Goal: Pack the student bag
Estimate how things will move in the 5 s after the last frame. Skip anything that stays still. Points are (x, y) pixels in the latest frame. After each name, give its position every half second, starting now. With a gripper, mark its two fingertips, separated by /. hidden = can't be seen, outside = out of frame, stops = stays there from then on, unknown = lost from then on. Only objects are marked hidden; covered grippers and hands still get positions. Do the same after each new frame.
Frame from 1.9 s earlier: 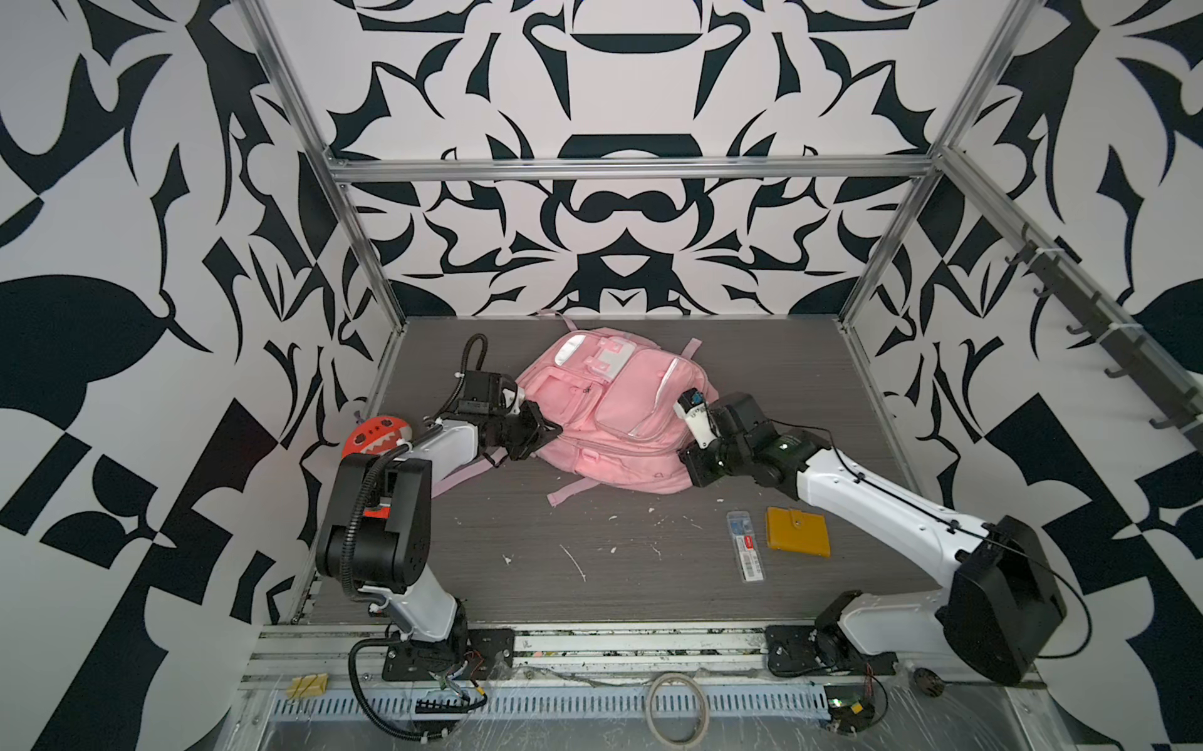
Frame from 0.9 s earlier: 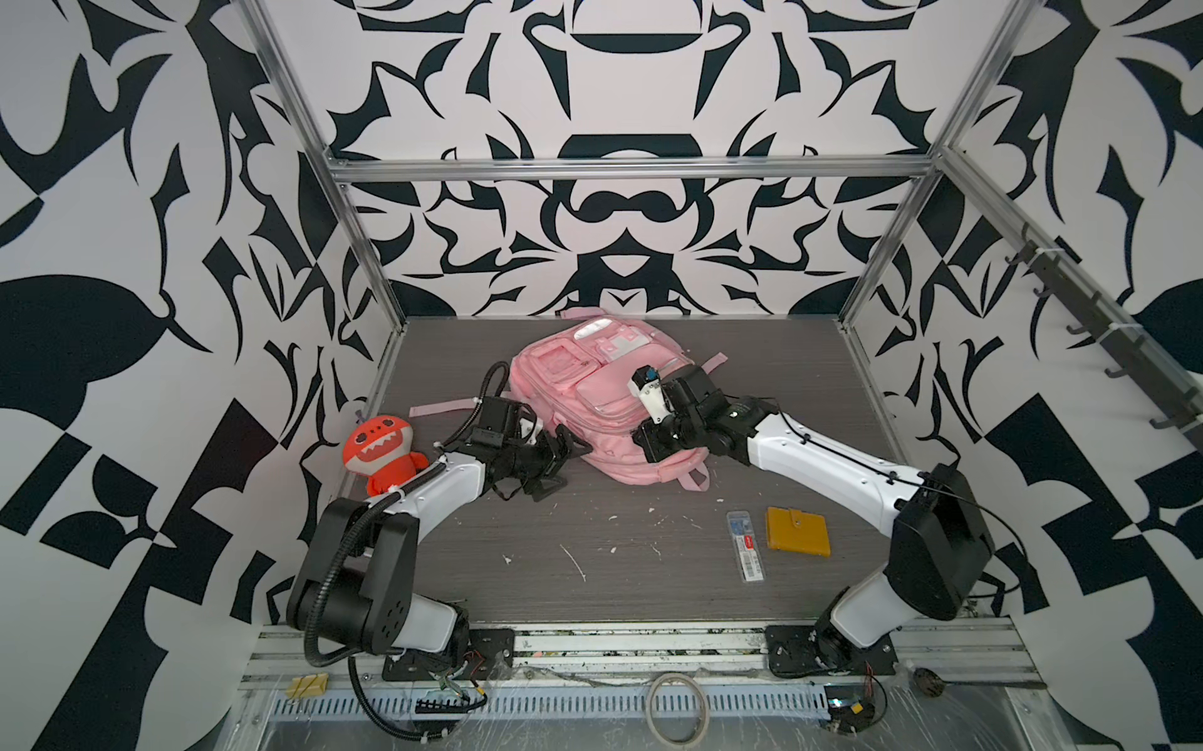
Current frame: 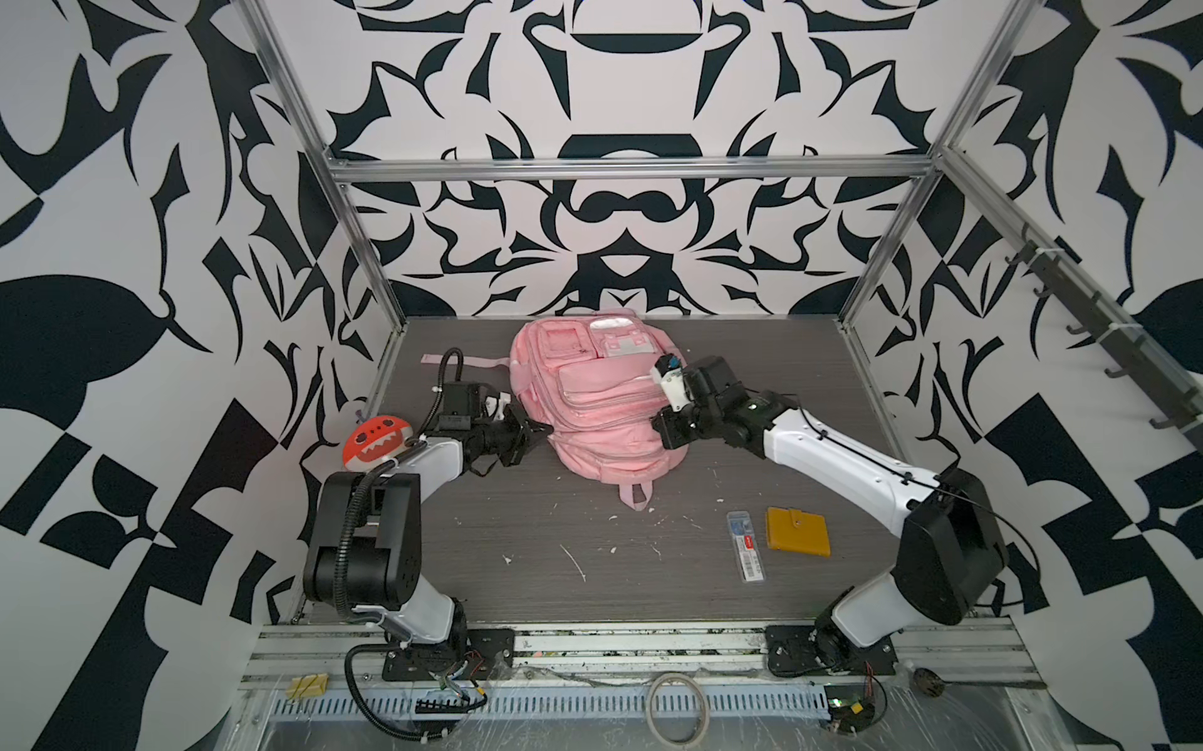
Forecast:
pink backpack: (600, 396) (605, 400) (596, 409) (597, 412) (598, 412) (597, 411) (597, 413) (599, 418) stops
robot's left gripper: (550, 430)/(550, 430) (535, 420)/(558, 395) (566, 450)/(589, 423) (570, 436)/(570, 435) (564, 428)/(564, 427) (564, 428)/(565, 427) (560, 436)/(561, 435) (560, 440)/(561, 439) (544, 453)/(545, 453) stops
robot's right gripper: (656, 422)/(657, 422) (661, 423)/(662, 422) (598, 449)/(599, 448) (596, 455)/(596, 454) (642, 434)/(643, 433) (662, 418)/(663, 417) (665, 416)/(666, 416) (671, 417)/(674, 416) (703, 394)/(730, 388) (632, 457)/(647, 432) (617, 449)/(630, 424)

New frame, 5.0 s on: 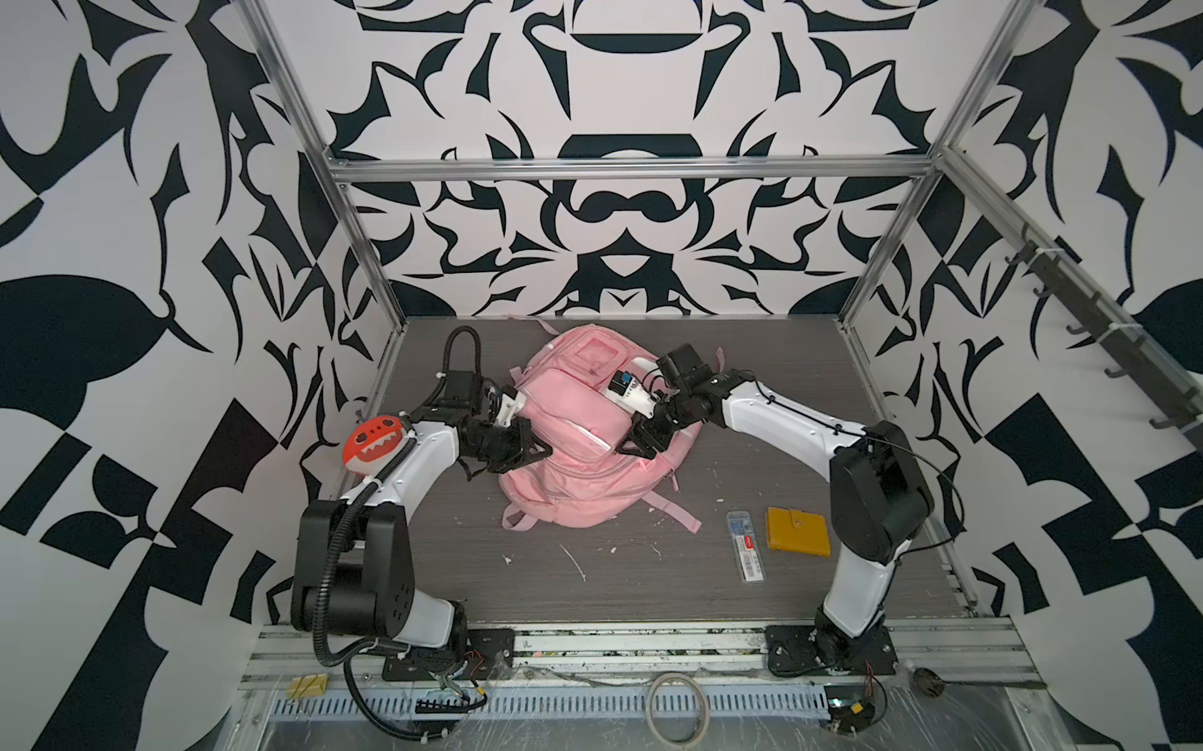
pink backpack: (596, 424) (596, 424) (598, 425) (600, 426) (601, 427) (603, 428) (607, 428) (611, 428) (617, 428) (627, 418) (630, 415)
robot's left gripper: (551, 454)/(552, 454) (551, 455)/(552, 454) (553, 456)/(554, 455) (556, 456)/(557, 455) (560, 457)/(561, 456) (562, 456)/(564, 456) (566, 458)/(567, 457) (568, 458)/(569, 457) (578, 462)/(581, 459) (549, 408)/(576, 399) (571, 398)/(590, 392)
robot's right gripper: (617, 449)/(630, 424) (620, 455)/(630, 429) (623, 462)/(634, 436) (623, 464)/(633, 443) (624, 470)/(633, 447) (623, 469)/(628, 455) (621, 479)/(622, 473) (617, 482)/(618, 477) (630, 470)/(631, 470) (676, 436)/(677, 436) (684, 428)/(684, 428)

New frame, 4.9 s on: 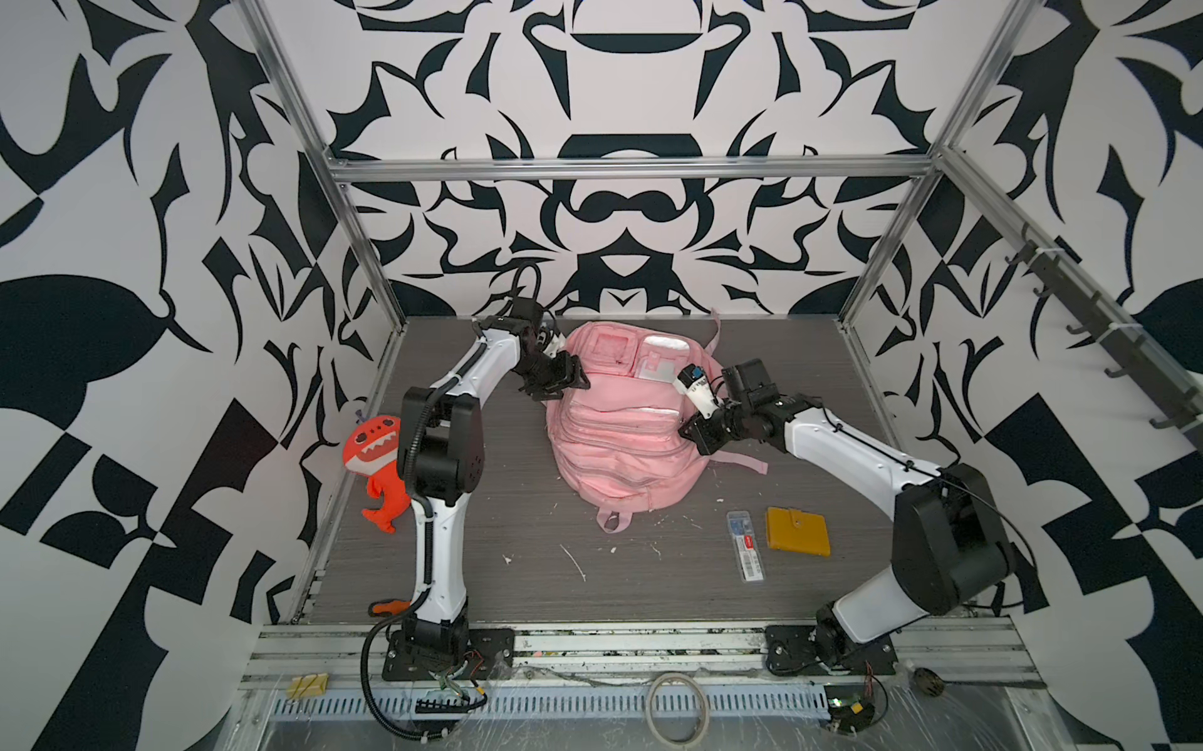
robot's left gripper: (565, 396)/(590, 388) (586, 414)/(588, 413) (580, 417)/(582, 415) (568, 408)/(570, 406) (580, 432)/(589, 423) (602, 378)/(626, 379) (611, 391)/(635, 396) (617, 400)/(625, 403) (618, 397)/(619, 397) (617, 391)/(618, 391) (621, 387)/(622, 387)
robot's right gripper: (682, 431)/(683, 431) (690, 418)/(691, 418) (685, 447)/(685, 446) (668, 446)/(669, 445) (682, 397)/(682, 396) (681, 393)/(682, 393) (680, 392)/(681, 392) (681, 394)/(682, 393) (686, 397)/(687, 397) (682, 427)/(683, 426) (654, 445)/(654, 444)

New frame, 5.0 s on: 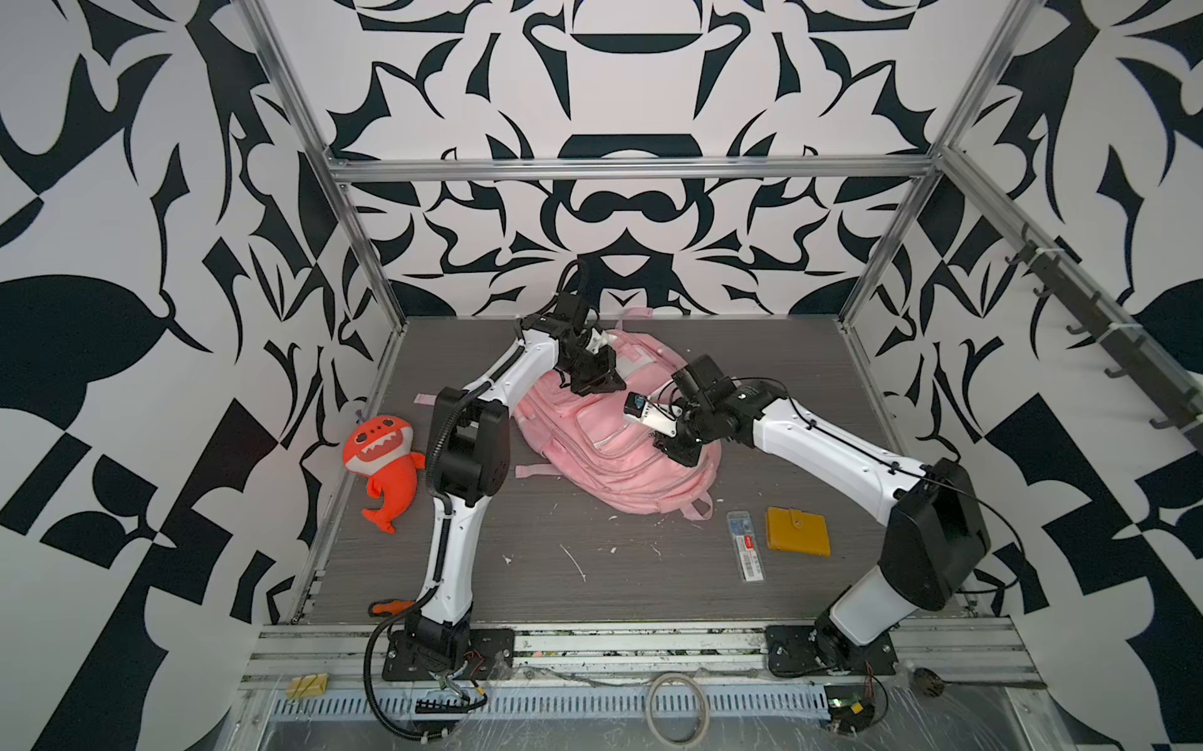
pink backpack: (618, 422) (618, 410) (620, 401) (615, 391) (613, 386) (614, 385) (614, 383) (623, 385) stops
robot's left gripper: (621, 387)/(622, 387) (624, 374)/(625, 373) (627, 363)/(628, 363) (625, 361)/(625, 360) (622, 359)/(623, 358) (619, 356)/(619, 355) (618, 354)/(619, 353) (627, 356)/(628, 355) (615, 344)/(636, 319) (637, 371)/(674, 367) (649, 420)/(689, 423)
robot's right gripper: (654, 445)/(654, 444) (667, 428)/(667, 427) (653, 440)/(653, 439) (640, 427)/(641, 426) (617, 422)/(618, 422) (602, 422)/(603, 421) (603, 416)/(606, 415) (622, 400)/(638, 395) (732, 420)/(759, 425) (743, 516)/(773, 524) (726, 525)/(756, 528)

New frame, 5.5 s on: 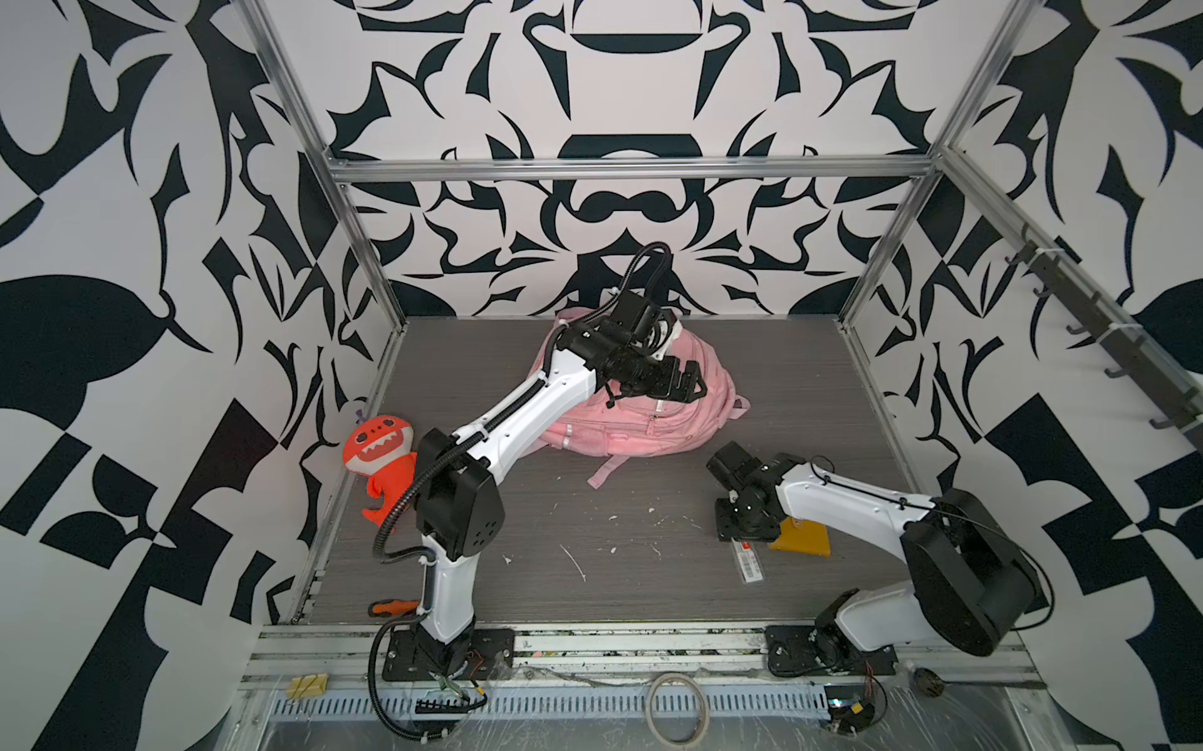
pink backpack: (632, 389) (632, 389) (635, 389) (640, 397) (642, 410) (646, 418) (652, 420) (649, 422) (641, 424) stops
slim clear stationery case: (744, 544) (746, 544) (746, 520) (754, 455) (748, 405) (704, 381) hidden hidden hidden hidden hidden
robot's left gripper: (661, 388)/(704, 392) (658, 385)/(686, 386) (672, 382)/(688, 383) (687, 370)/(687, 370) (671, 374)/(672, 374) (678, 365)/(679, 365) (682, 363)/(682, 363) (674, 366)/(674, 366) (661, 382)/(661, 382) stops
robot's right gripper: (723, 534)/(748, 535) (730, 538)/(751, 539) (732, 512)/(752, 513) (752, 435)/(773, 438) (735, 369)/(752, 375) (689, 361)/(702, 370) (678, 361)/(690, 371) (687, 362)/(714, 380) (753, 465)/(794, 496) (770, 517)/(803, 560) (784, 509)/(800, 538)

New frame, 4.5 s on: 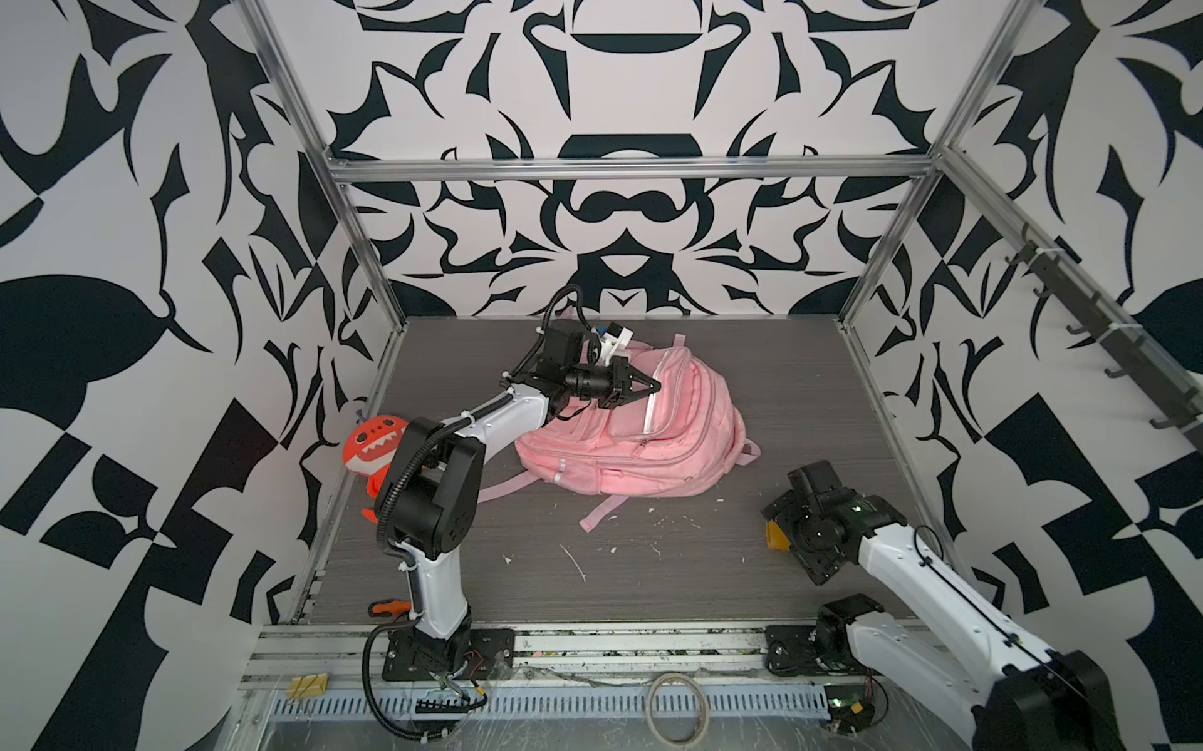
pink backpack: (633, 426) (633, 426) (632, 426) (625, 426) (618, 426) (616, 425) stops
yellow wallet: (795, 531) (788, 513) (778, 494) (760, 458) (740, 423) (698, 403) (667, 389) hidden hidden hidden hidden
robot's left gripper: (659, 386)/(659, 386) (659, 384)/(659, 384) (659, 384)/(659, 384) (645, 385)/(645, 385) (641, 388)/(641, 387) (642, 386)/(642, 386) (645, 386)/(645, 386) (650, 387)/(650, 387) (651, 387)/(651, 387) (618, 405)/(638, 395) (587, 437)/(605, 422)
robot's right gripper: (771, 518)/(803, 562) (784, 508)/(799, 535) (788, 510)/(789, 511) (785, 483)/(785, 483) (749, 427)/(749, 427) (678, 395)/(679, 395) (664, 395)/(664, 395) (655, 399)/(657, 400) (651, 391)/(676, 399) (681, 412)/(712, 413) (638, 453)/(663, 446)

